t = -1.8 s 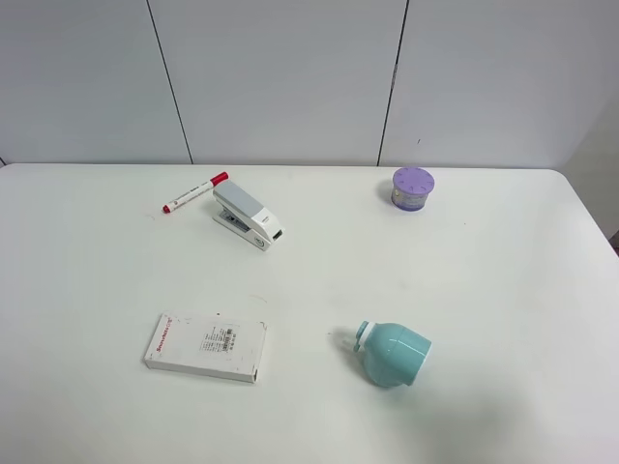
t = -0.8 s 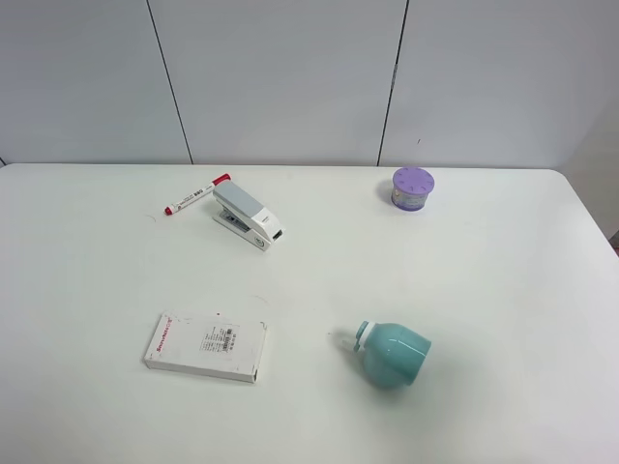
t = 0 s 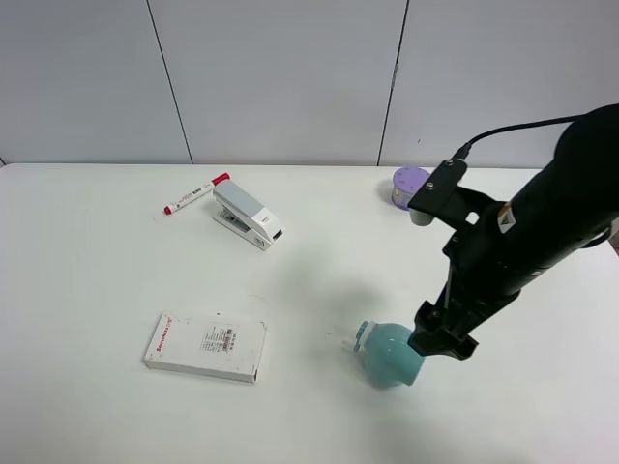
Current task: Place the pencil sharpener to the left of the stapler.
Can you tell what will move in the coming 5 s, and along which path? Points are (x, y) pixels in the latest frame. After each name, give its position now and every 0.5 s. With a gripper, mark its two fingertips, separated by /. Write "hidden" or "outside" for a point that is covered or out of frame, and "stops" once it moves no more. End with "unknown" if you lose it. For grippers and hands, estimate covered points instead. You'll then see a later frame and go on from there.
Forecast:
teal pencil sharpener: (392, 354) (392, 354) (392, 354) (392, 354) (392, 354) (392, 354) (392, 354) (392, 353) (376, 321) (356, 281) (297, 236)
black robot gripper: (417, 352)/(427, 334) (400, 390)/(410, 368) (393, 385)/(403, 360) (384, 388)/(402, 346) (380, 394)/(402, 338) (383, 398)/(405, 341) (385, 392)/(403, 344) (387, 389)/(402, 346) (369, 356)/(386, 315) (348, 316)/(366, 277) (286, 270)/(307, 233)

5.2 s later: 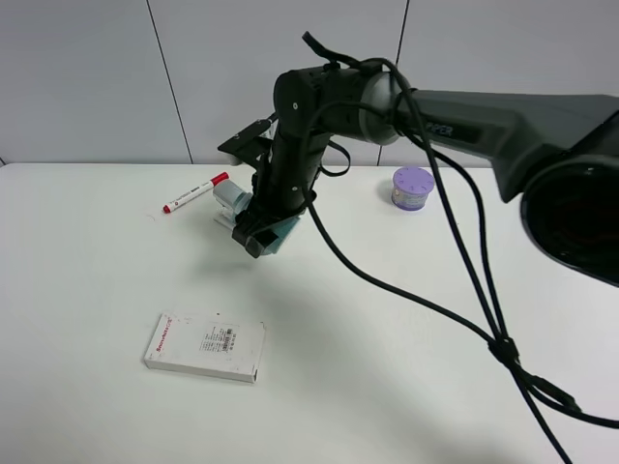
teal pencil sharpener: (264, 224) (243, 221) (236, 224) (230, 229) (233, 248) (233, 253) (233, 255) (231, 254) (224, 245) stops
black robot gripper: (253, 256)/(275, 221) (232, 253)/(254, 219) (224, 255)/(247, 221) (219, 259)/(242, 225) (224, 276)/(245, 242) (224, 280)/(246, 246) (224, 282)/(247, 245) (221, 281)/(248, 241) (219, 272)/(249, 231) (218, 256)/(250, 217) (205, 155)/(254, 121)

